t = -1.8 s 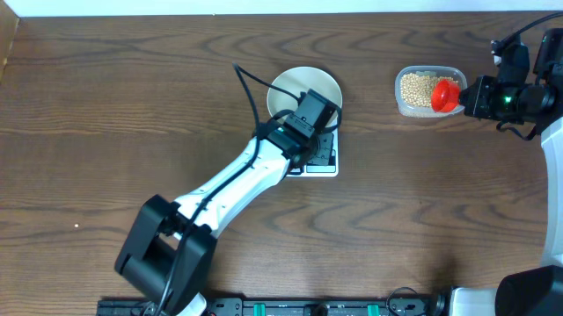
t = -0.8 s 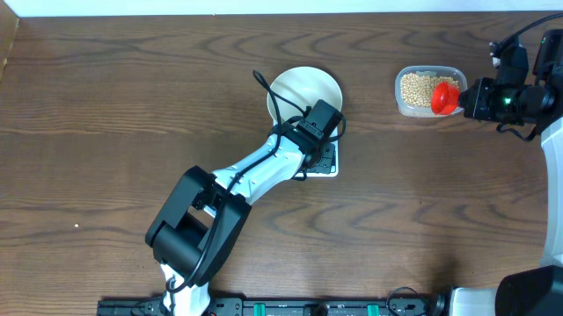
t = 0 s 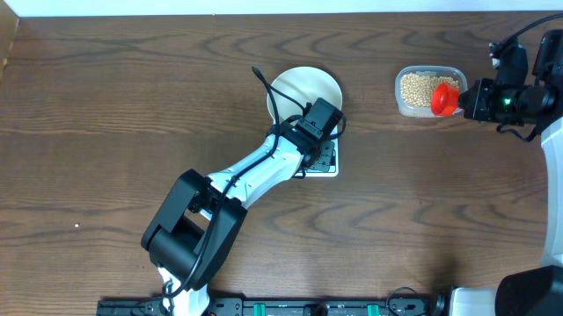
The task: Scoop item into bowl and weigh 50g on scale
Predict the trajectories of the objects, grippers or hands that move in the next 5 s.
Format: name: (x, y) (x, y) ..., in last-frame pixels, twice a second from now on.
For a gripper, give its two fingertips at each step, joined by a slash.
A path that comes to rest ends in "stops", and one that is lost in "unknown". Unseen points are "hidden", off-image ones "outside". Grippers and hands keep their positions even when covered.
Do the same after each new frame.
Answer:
red plastic scoop: (448, 100) (448, 100) (448, 99) (448, 99) (448, 100) (447, 100) (446, 101) (445, 102) (446, 99) (446, 96) (452, 84)
robot's left gripper: (314, 154)/(315, 154) (311, 144)/(312, 145) (290, 148)/(291, 149) (288, 147)/(290, 148) (283, 146)/(284, 147) (271, 162)/(272, 163) (275, 168)/(277, 169) (281, 169)/(282, 169) (262, 162)/(301, 176) stops
robot's right gripper: (461, 99)/(461, 99) (461, 99)/(461, 99) (462, 98)/(462, 98) (461, 99)/(461, 99) (461, 99)/(461, 99) (461, 101)/(461, 101) (459, 101)/(459, 101) (459, 101)/(459, 101) (459, 101)/(459, 101) (461, 94)/(461, 94) (471, 75)/(471, 75)

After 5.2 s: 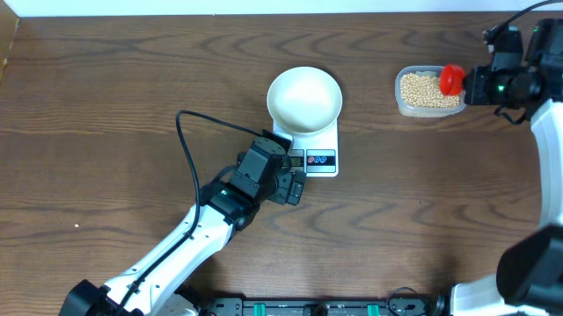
red plastic scoop: (454, 81) (453, 87) (448, 90) (440, 91) (439, 92) (438, 90) (443, 86) (449, 80) (430, 72) (387, 65) (336, 77)
robot's right gripper: (465, 83)/(465, 83) (467, 88)/(467, 88) (439, 99)/(439, 99) (437, 101)/(437, 101) (447, 100)/(447, 100) (448, 101)/(448, 101) (461, 97)/(461, 97) (471, 94)/(471, 94) (444, 89)/(444, 89) (403, 74)/(403, 74) (353, 83)/(353, 83)

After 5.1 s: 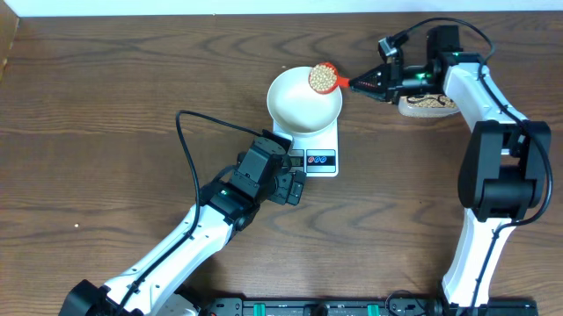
red plastic scoop: (326, 79) (310, 91) (309, 89) (308, 87) (310, 85) (311, 86) (310, 87) (311, 90) (314, 91) stops
robot's right gripper: (349, 86)/(349, 86) (328, 95)/(328, 95) (329, 91)/(329, 91) (323, 93)/(323, 93) (327, 89)/(327, 89) (327, 89)/(327, 89) (327, 90)/(327, 90) (322, 96)/(322, 96) (327, 95)/(327, 95) stops

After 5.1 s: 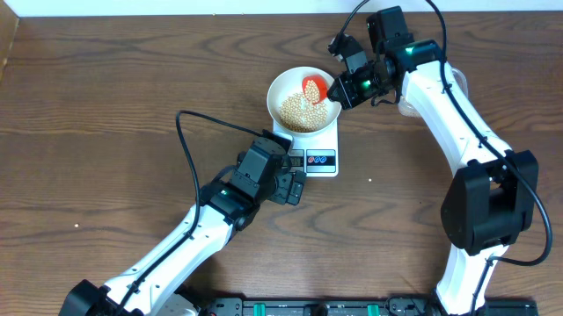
red plastic scoop: (317, 90) (314, 88) (309, 83) (305, 84) (310, 85) (310, 85) (313, 86) (316, 86) stops

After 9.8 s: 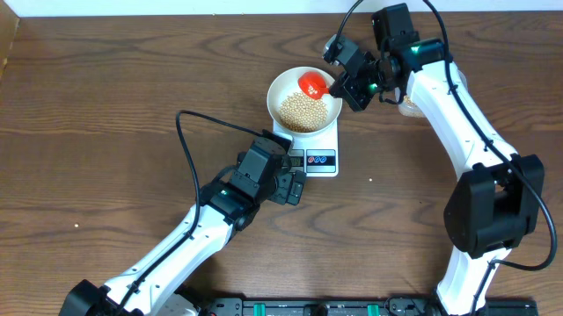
robot's right gripper: (332, 91)/(332, 91) (328, 92)/(328, 92) (328, 91)/(328, 91) (330, 88)/(330, 88) (336, 85)/(336, 85) (334, 86)/(334, 86) (323, 97)/(323, 97) (327, 96)/(327, 96) (326, 95)/(326, 95) (329, 91)/(329, 91) (335, 75)/(335, 75)

